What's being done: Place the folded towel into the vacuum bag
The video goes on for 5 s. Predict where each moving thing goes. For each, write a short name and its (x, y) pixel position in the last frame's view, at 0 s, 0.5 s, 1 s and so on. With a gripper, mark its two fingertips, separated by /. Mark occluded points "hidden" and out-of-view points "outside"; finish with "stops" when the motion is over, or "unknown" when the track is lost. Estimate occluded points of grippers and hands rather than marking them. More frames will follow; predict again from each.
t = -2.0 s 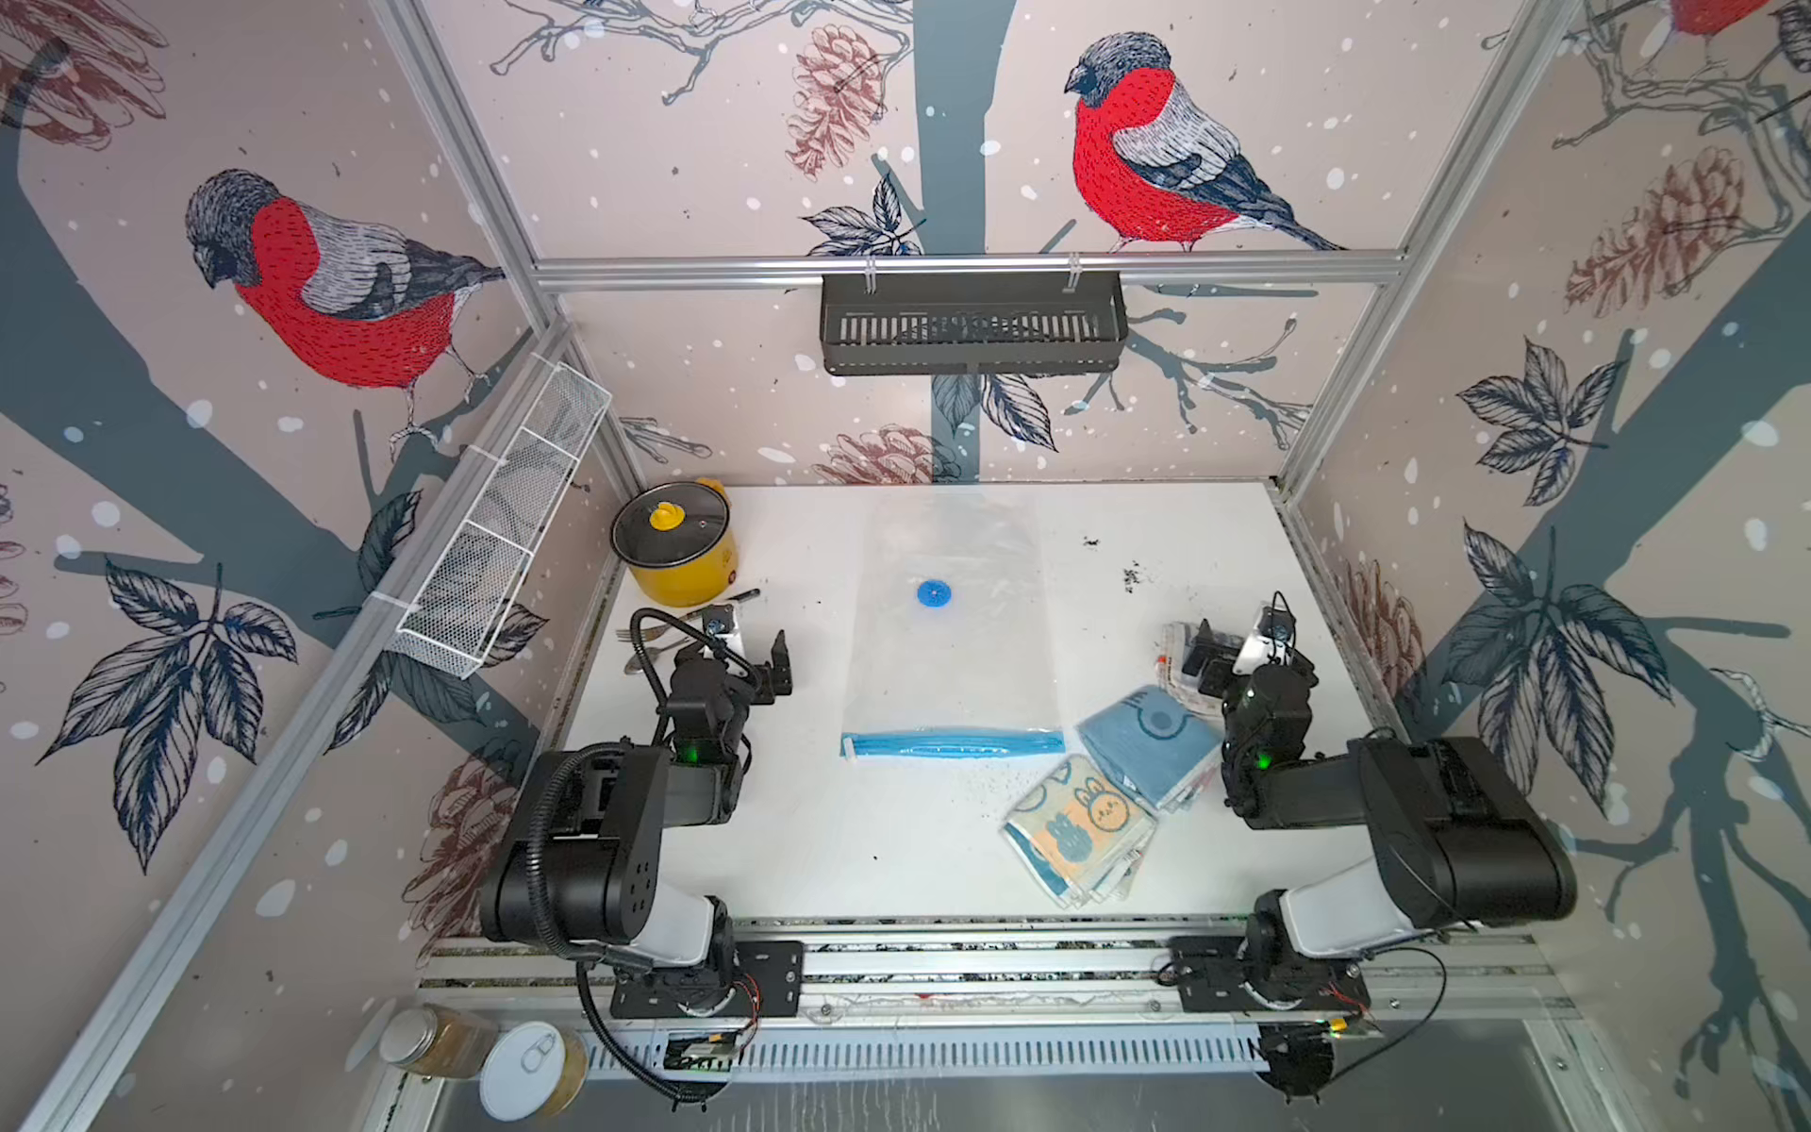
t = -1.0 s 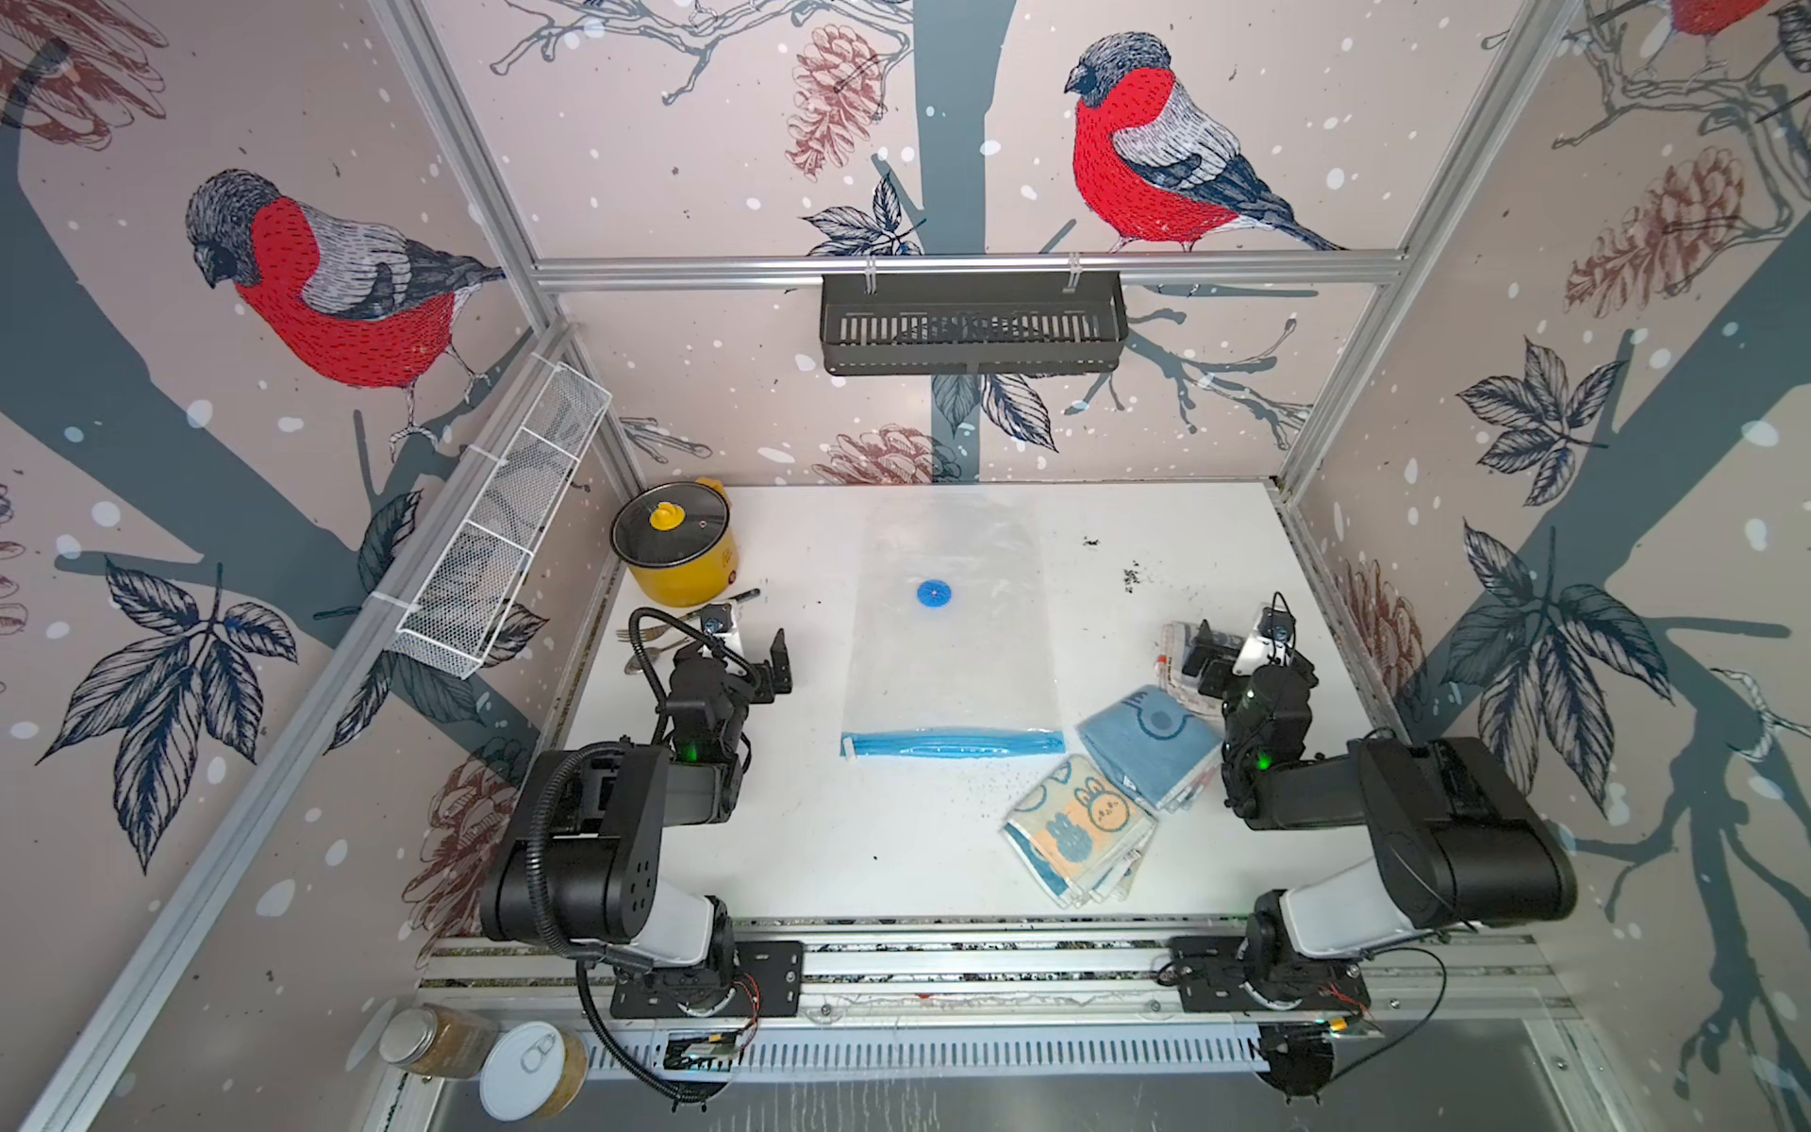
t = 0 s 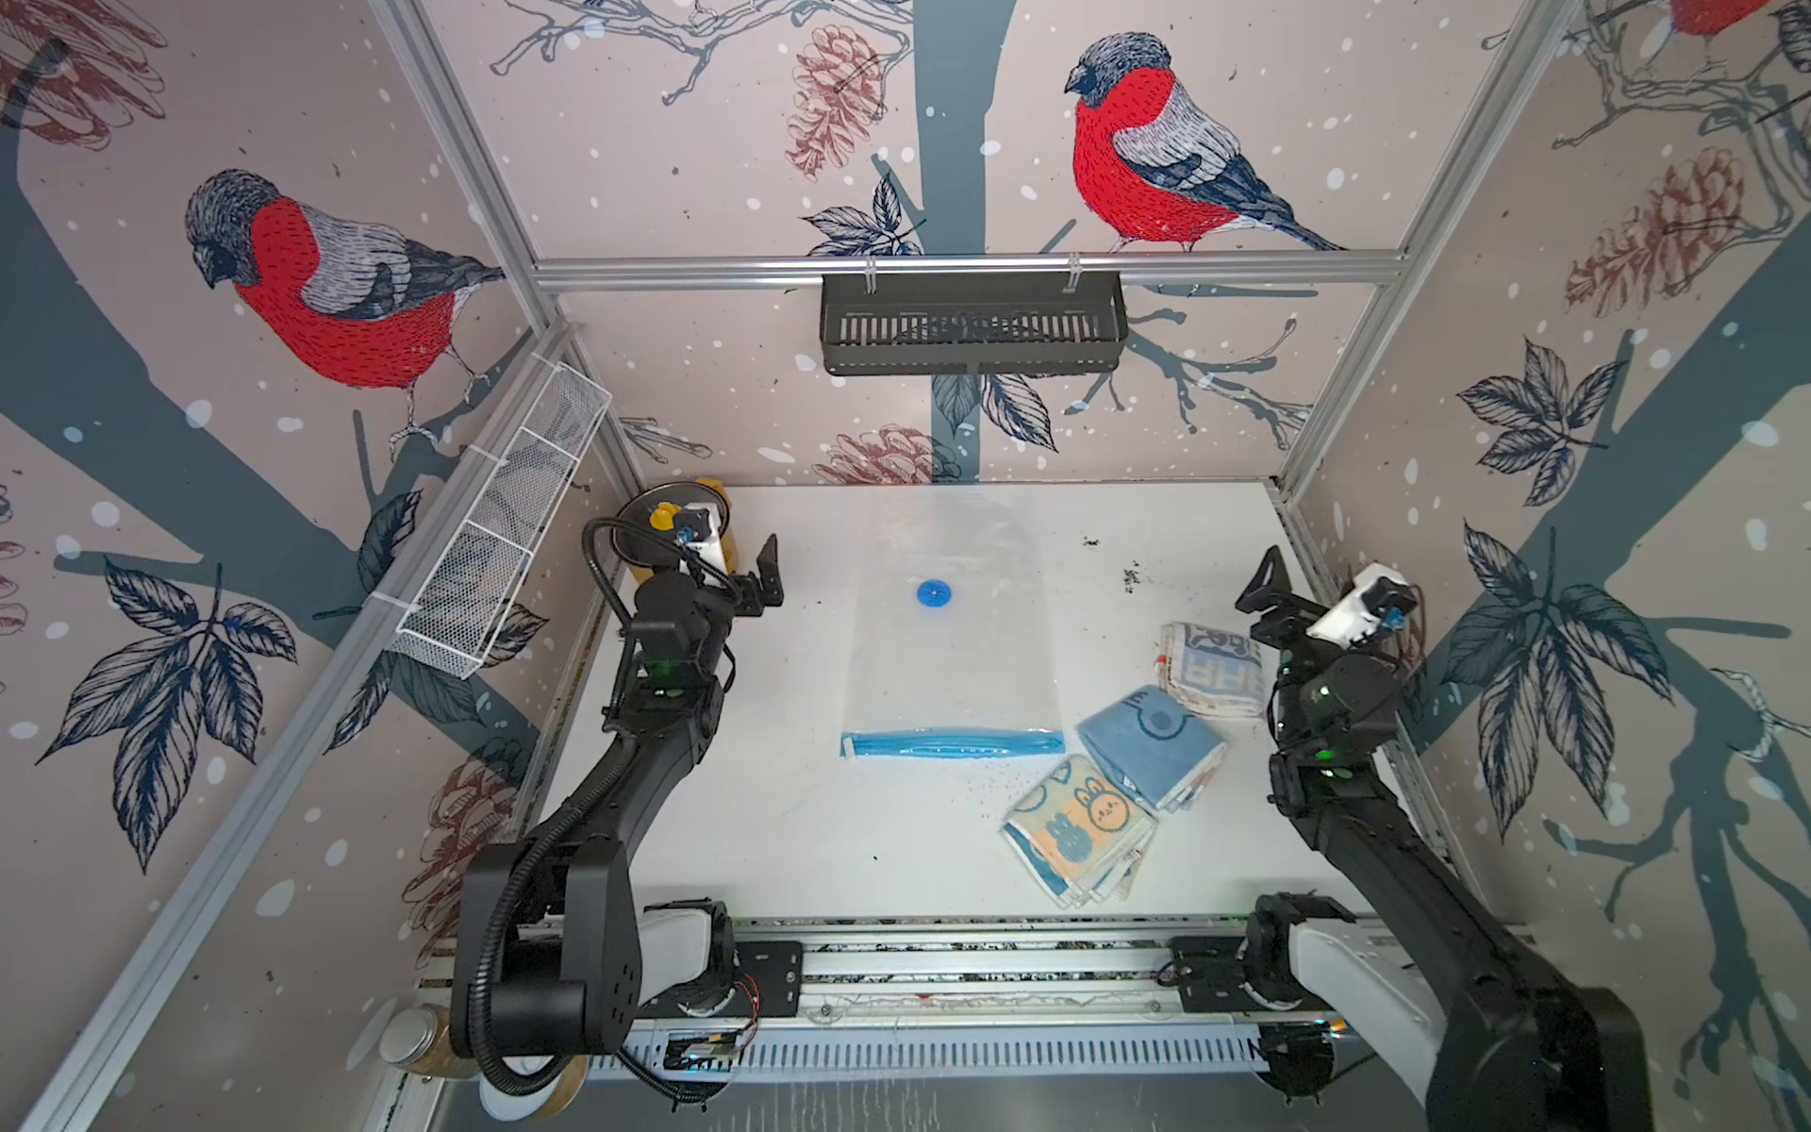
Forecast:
clear vacuum bag with blue zipper: (951, 628) (951, 628) (951, 628) (951, 628) (946, 623) (945, 618) (952, 612) (959, 603) (960, 590) stops
robot's left gripper: (700, 536)/(772, 537) (748, 519)/(793, 500) (889, 601)/(938, 639) (919, 666)/(943, 733) (925, 691)/(941, 757) (926, 704)/(937, 762) (935, 696)/(941, 717) (950, 689)/(950, 690) (956, 651)/(956, 652) (971, 612)/(972, 612) (980, 599)/(981, 600)
robot's right gripper: (1276, 550)/(1348, 581) (1217, 522)/(1259, 551) (1053, 632)/(1098, 649) (1025, 686)/(1061, 699) (1026, 681)/(1039, 686) (1036, 666)/(1038, 667) (1038, 662)/(1038, 662) (1042, 652)/(1043, 653) (1043, 608)/(1061, 616) (1063, 598)/(1097, 596) (1006, 597)/(1044, 594)

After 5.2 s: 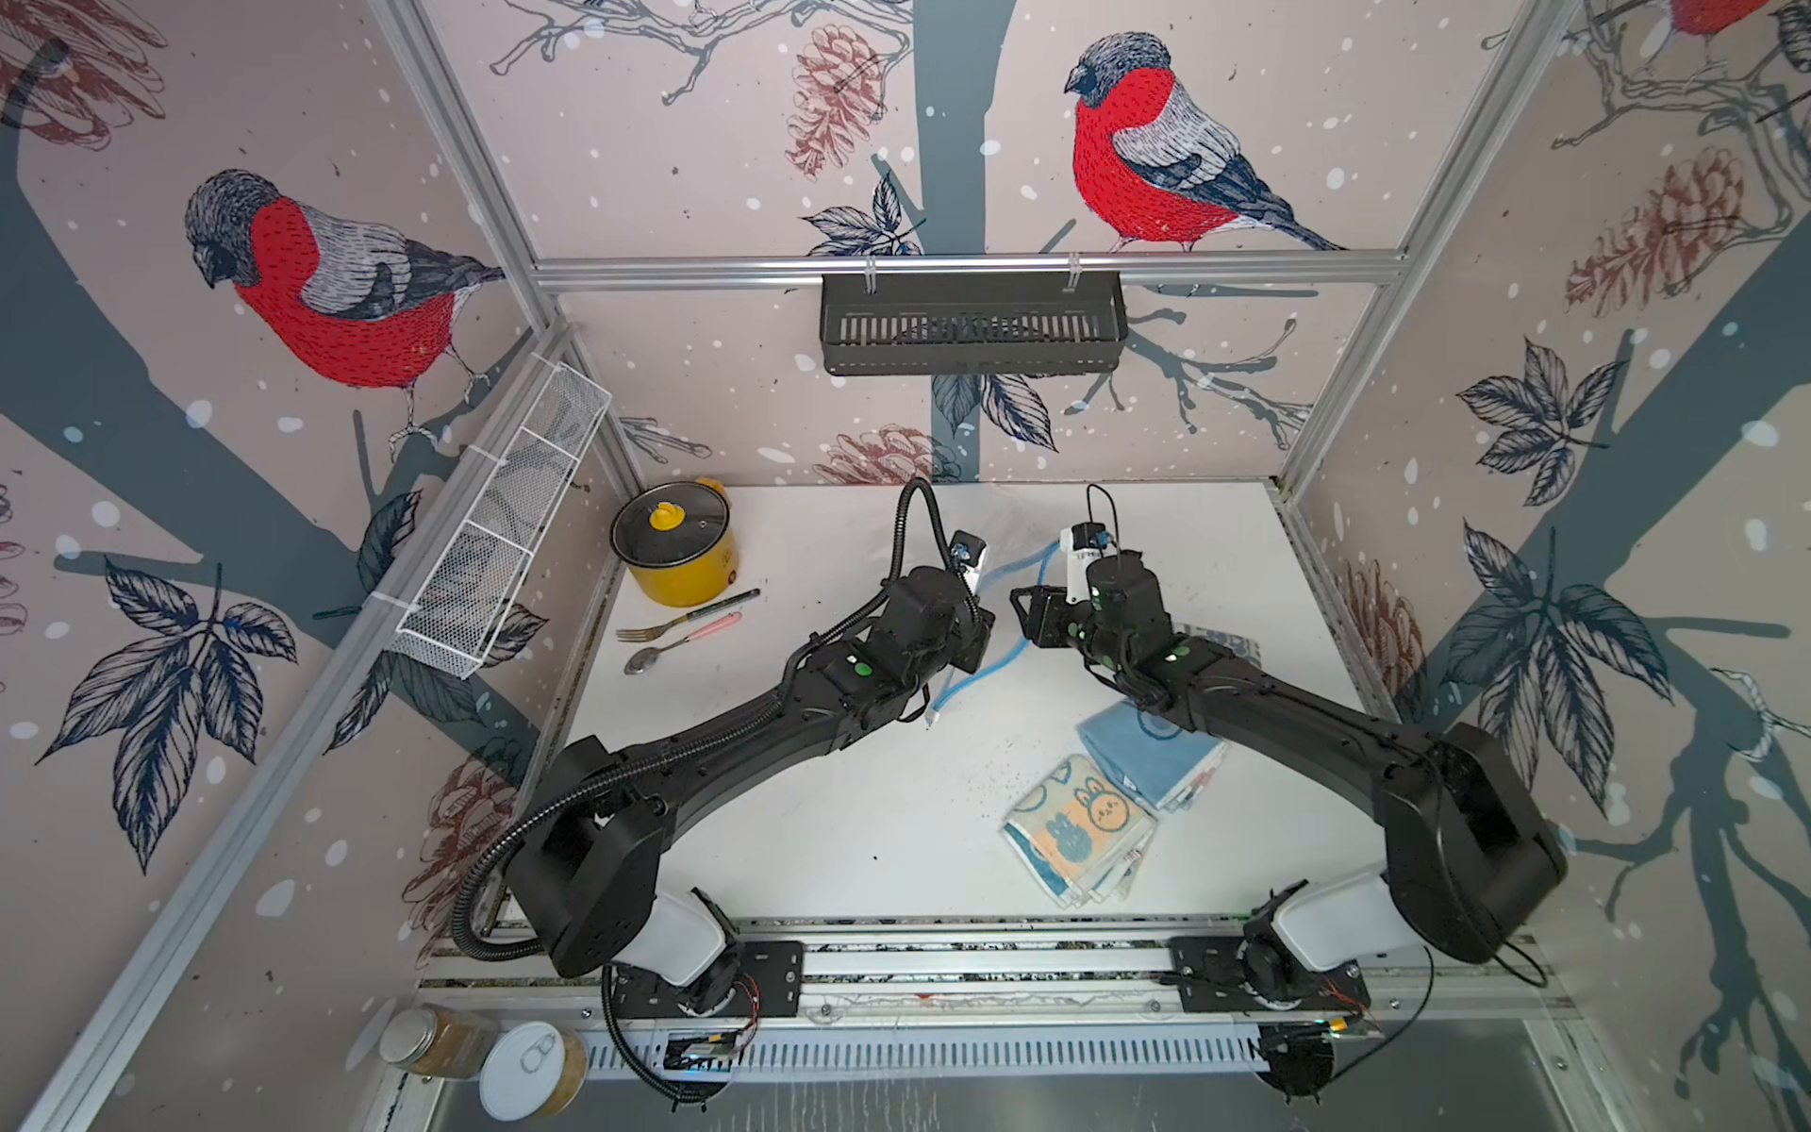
clear vacuum bag with blue zipper: (945, 591) (946, 600) (944, 601) (933, 597) (914, 589) (898, 591) stops
folded white patterned towel: (1211, 671) (1211, 671) (1211, 671) (1211, 671) (1211, 671) (1211, 671) (1211, 671) (1210, 670) (1191, 659) (1128, 625) (1124, 625)
robot's left gripper: (976, 599)/(977, 600) (948, 600)/(988, 618) (963, 624)/(996, 640) (958, 616)/(960, 617) (935, 611)/(936, 611) (938, 607)/(939, 607) (942, 634)/(943, 634) stops
robot's right gripper: (1012, 594)/(1042, 594) (1025, 586)/(1027, 586) (1015, 585)/(1016, 585) (1015, 589)/(1016, 589) (997, 585)/(1031, 583) (1090, 583)/(1132, 595) (1130, 654)/(1197, 679) (1184, 645)/(1241, 688) (1160, 636)/(1216, 666) (1121, 570)/(1184, 597) (1130, 623)/(1180, 663)

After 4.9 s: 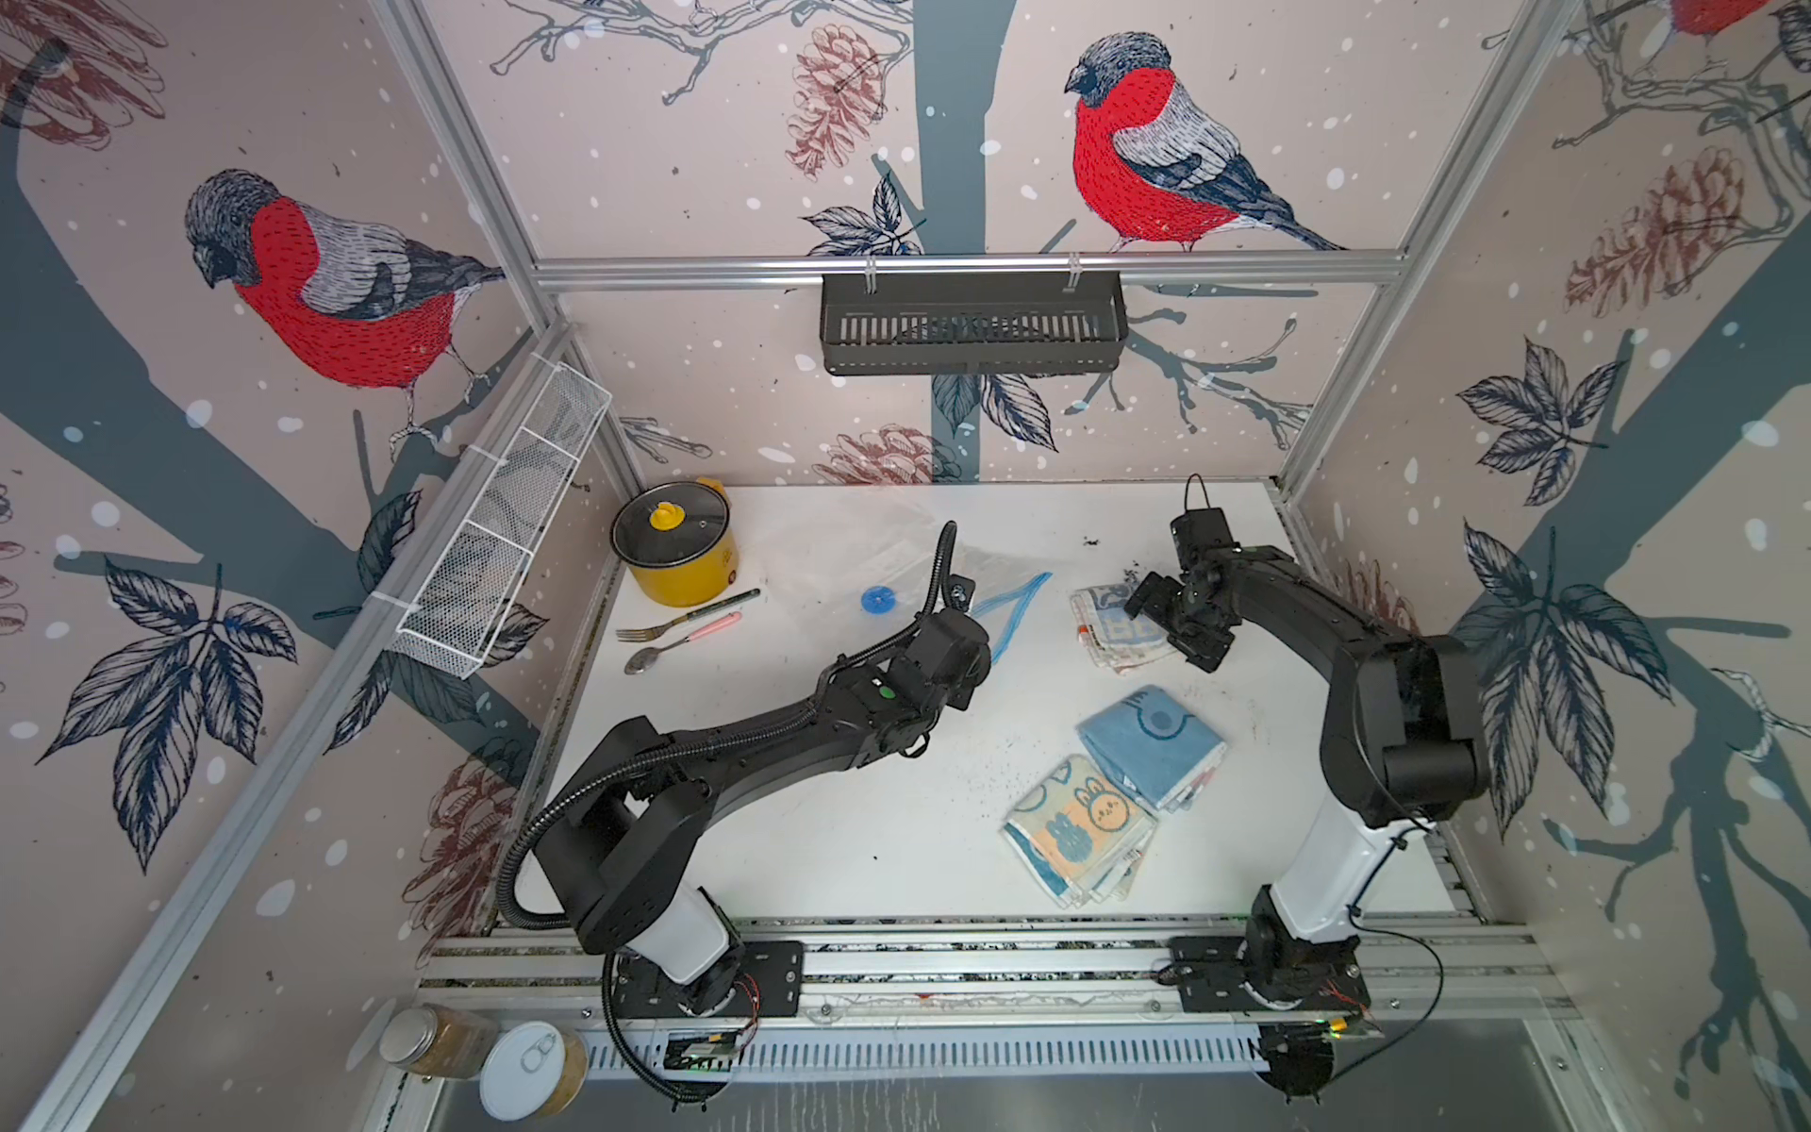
folded white patterned towel: (1123, 625) (1126, 623) (1133, 616) (1134, 610) (1115, 618) (1109, 603) (1066, 630) (1022, 657) (1019, 644) (1013, 628) (1005, 623)
robot's left gripper: (949, 644)/(949, 644) (948, 645)/(949, 646) (945, 645)/(946, 645) (945, 647)/(946, 648) (945, 638)/(946, 638) (940, 623)/(941, 623) (955, 625)/(956, 626) (962, 630)/(963, 631) (965, 636)/(965, 637) (979, 619)/(980, 620) (985, 619)/(986, 619)
robot's right gripper: (1133, 616)/(1186, 655) (1121, 638)/(1164, 673) (1141, 639)/(1162, 655) (1140, 632)/(1143, 635) (1123, 622)/(1126, 624) (1124, 606)/(1126, 607) (1061, 659)/(1064, 658) (1034, 665)/(1037, 664) (1033, 637)/(1035, 637) (1026, 627)/(1029, 627) (1009, 617)/(1012, 618)

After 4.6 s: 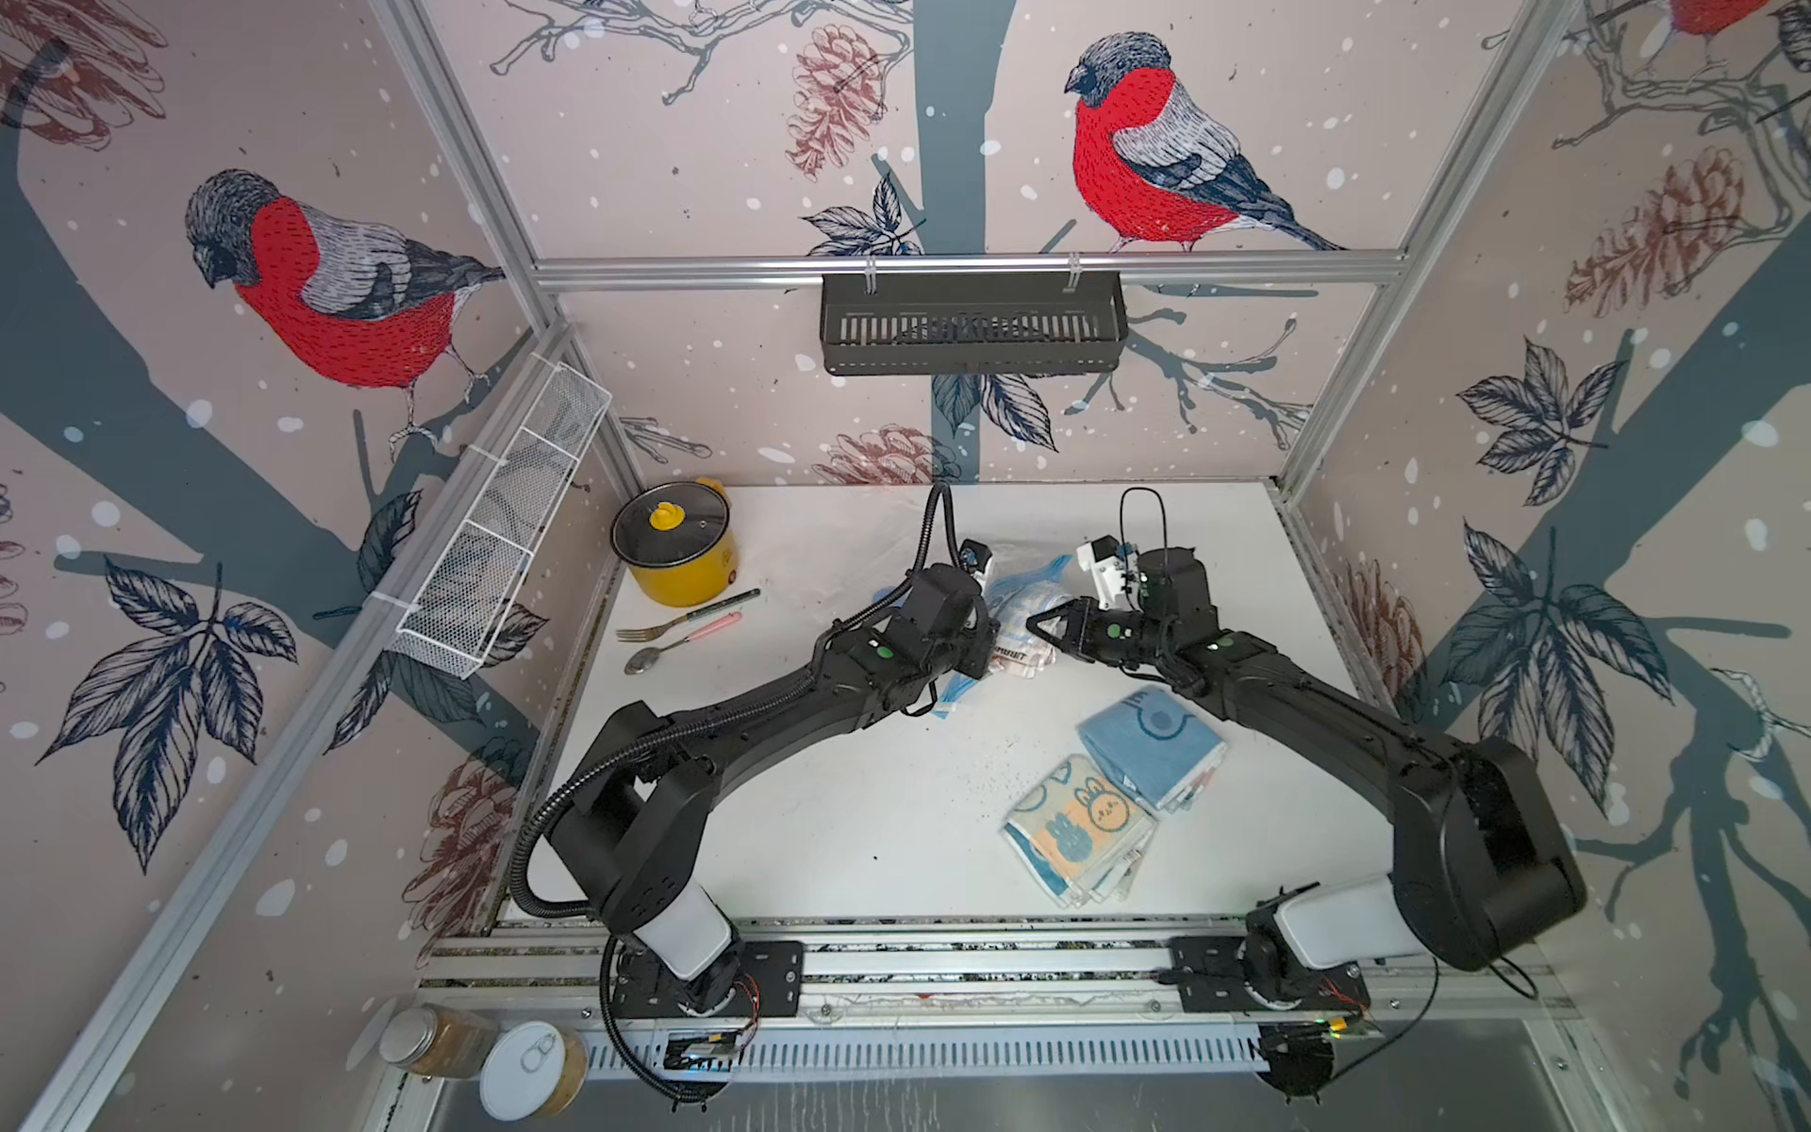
clear vacuum bag with blue zipper: (923, 608) (923, 607) (923, 606) (927, 603) (937, 597) (946, 590) (956, 579) (964, 573) (988, 565) (1013, 559) (1025, 558)
folded white patterned towel: (1013, 625) (1003, 622) (994, 618) (988, 616) (985, 614) (981, 606) (971, 598) stops
robot's left gripper: (980, 619)/(981, 620) (986, 618)/(987, 619) (989, 621)/(990, 622) (991, 612)/(992, 612) (995, 596)/(996, 596) (1009, 580)/(1011, 580) (1008, 567)/(1009, 567) (1024, 533)/(1026, 534) (1030, 545)/(1031, 545) (1030, 515)/(1032, 515) (1032, 479)/(1033, 479)
robot's right gripper: (1028, 623)/(1030, 624) (1009, 620)/(1012, 621) (999, 622)/(1004, 624) (1014, 610)/(1039, 625) (1062, 623)/(1095, 640) (1050, 623)/(1057, 626) (1055, 605)/(1055, 605) (1053, 585)/(1054, 586) (1068, 571)/(1069, 571) (1073, 527)/(1074, 527) (1088, 549)/(1089, 549)

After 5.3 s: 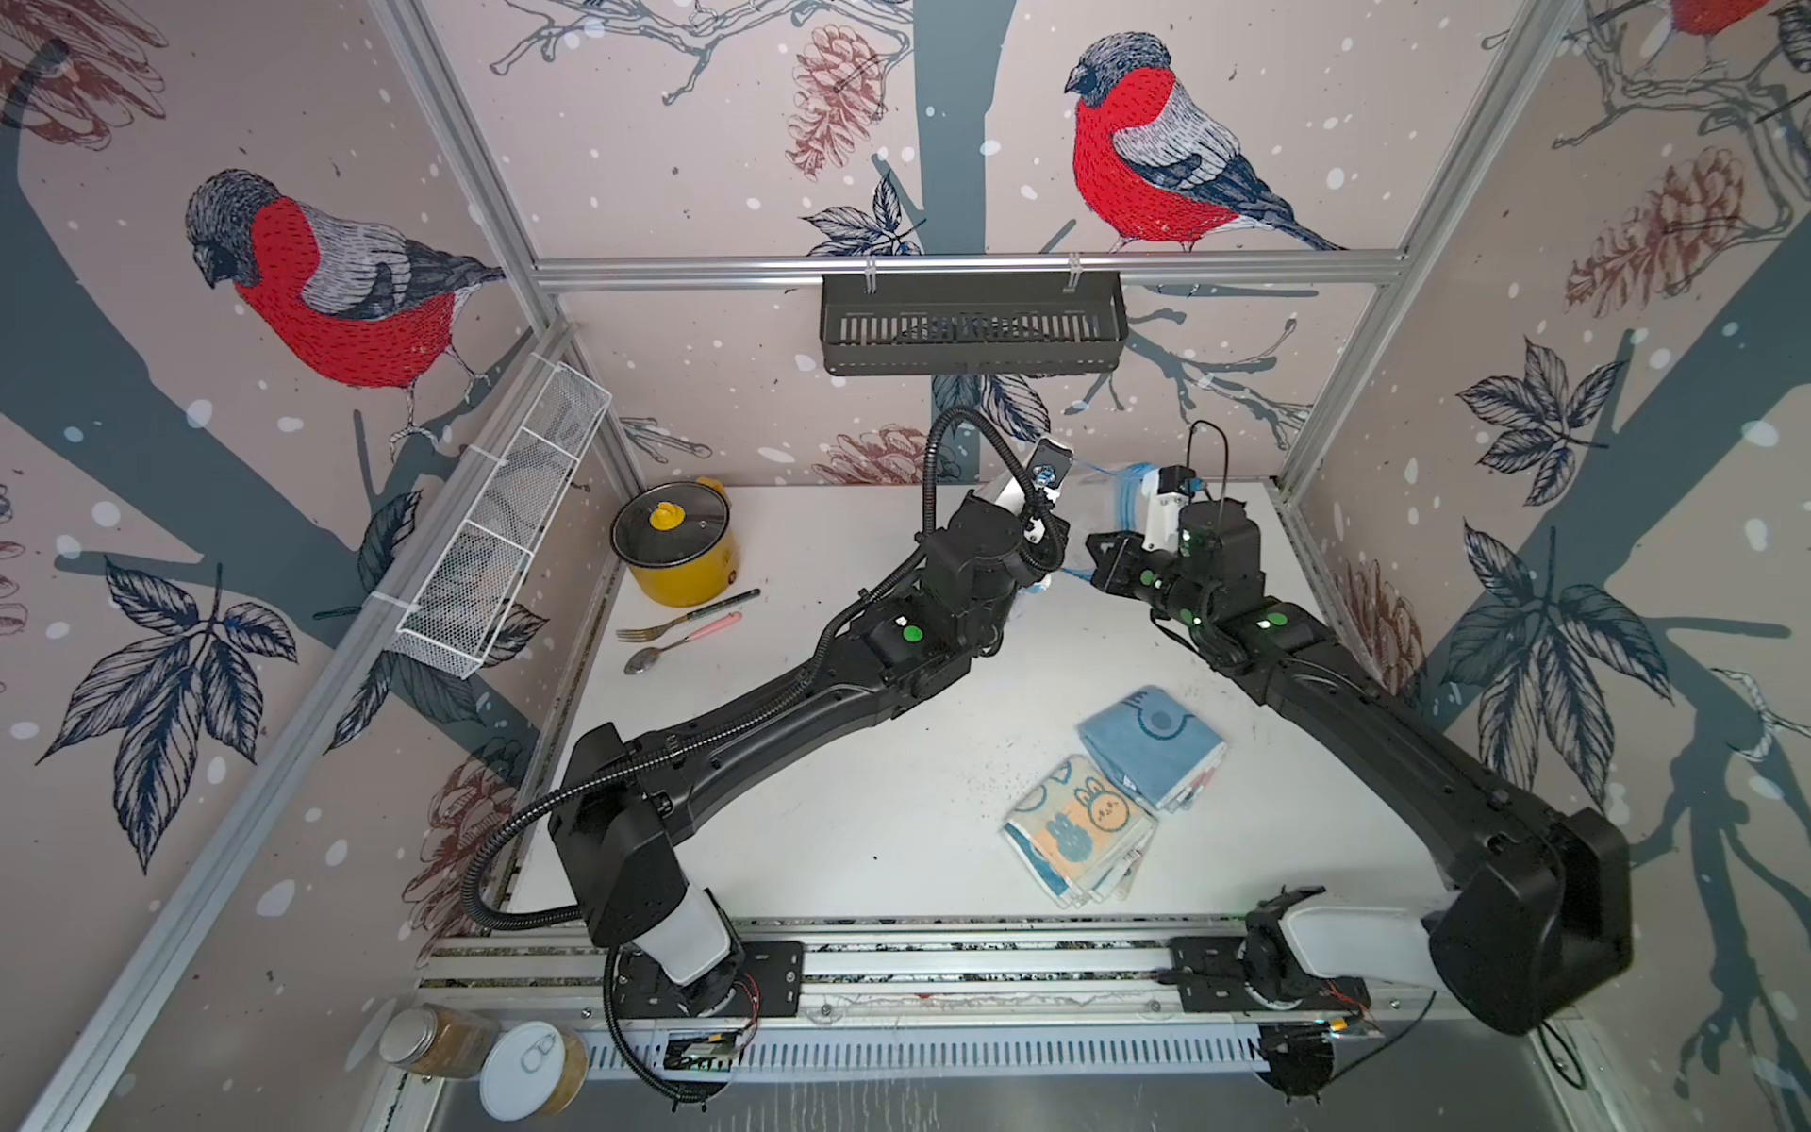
clear vacuum bag with blue zipper: (1030, 558) (1027, 560) (999, 579) (978, 591) (959, 603) (941, 623) (952, 651) (932, 676) (940, 667) (962, 638) (959, 623)
folded white patterned towel: (959, 600) (968, 606) (923, 608) (892, 607) (869, 602) (852, 597) (868, 605) (880, 603) (886, 600) (904, 581) (911, 566)
robot's left gripper: (1033, 473)/(1034, 474) (1077, 504)/(1078, 505) (1055, 561)/(1056, 562) (1053, 551)/(1054, 552) (1025, 629)/(1026, 630) (1002, 640)/(1003, 640) (1013, 701)/(1013, 702) (968, 742)/(968, 743) (951, 714)/(951, 715) (956, 687)/(957, 688) (944, 670)/(945, 671)
robot's right gripper: (1088, 539)/(1089, 539) (1075, 547)/(1076, 547) (1073, 576)/(1079, 577) (1054, 625)/(1058, 625) (1063, 621)/(1089, 629) (1101, 618)/(1143, 633) (1136, 579)/(1184, 611) (1014, 630)/(1053, 650) (987, 626)/(996, 632) (1017, 588)/(1018, 589) (1018, 565)/(1036, 577)

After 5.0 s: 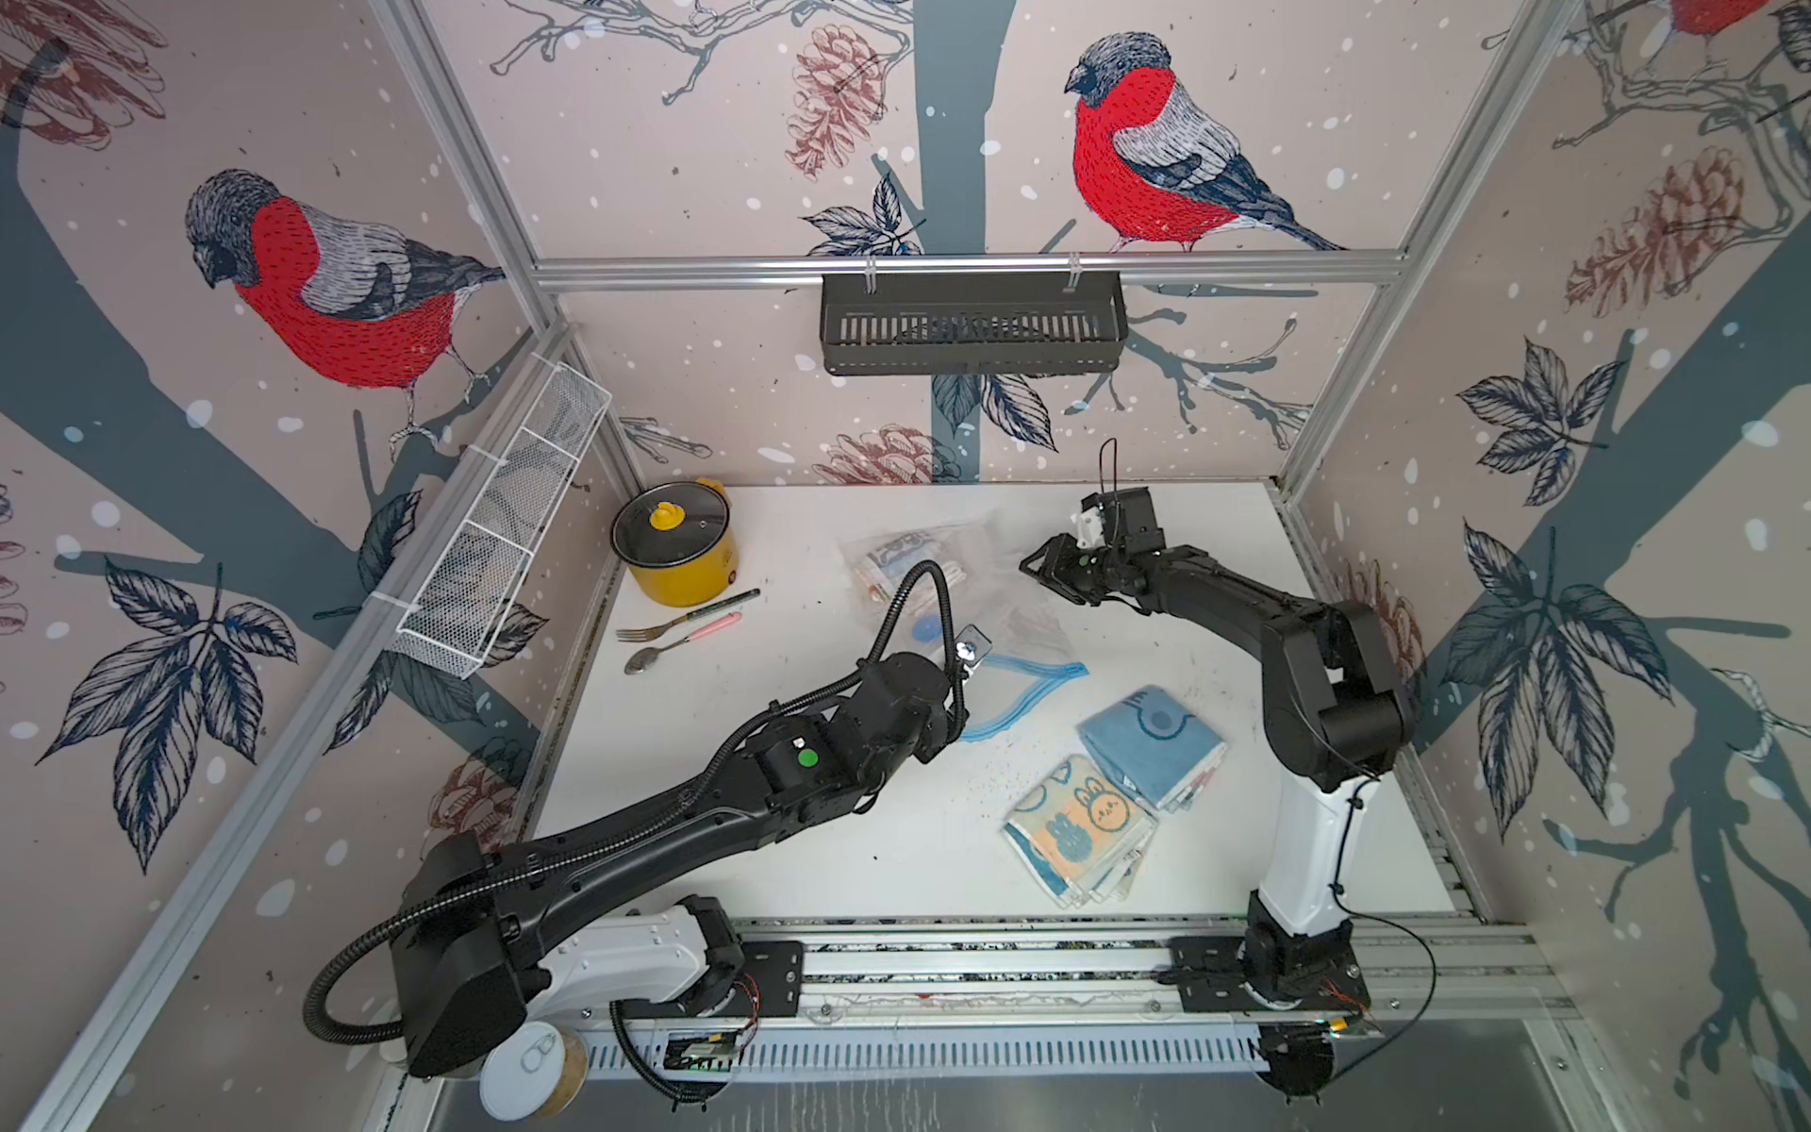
folded blue towel: (1149, 747) (1149, 747) (1149, 747) (1149, 740) (1143, 702) (1141, 699) (1146, 679) (1151, 657) (1155, 637) (1108, 684) (1041, 713)
robot's left gripper: (944, 670)/(945, 671) (967, 663)/(968, 664) (972, 670)/(974, 670) (966, 669)/(967, 670) (965, 670)/(966, 670) (969, 669)/(970, 670) (970, 671)/(971, 672) (965, 668)/(966, 669) (961, 663)/(962, 664) (968, 652)/(970, 653) (980, 650)/(981, 650)
robot's right gripper: (1018, 565)/(1036, 577) (1117, 583)/(1174, 612) (1149, 707)/(1220, 737) (1139, 745)/(1198, 776) (1137, 671)/(1196, 711) (1145, 721)/(1197, 757) (1155, 721)/(1183, 739) (1151, 690)/(1155, 693) (1163, 640)/(1167, 642) (1134, 680)/(1137, 682) (1048, 735)/(1051, 735)

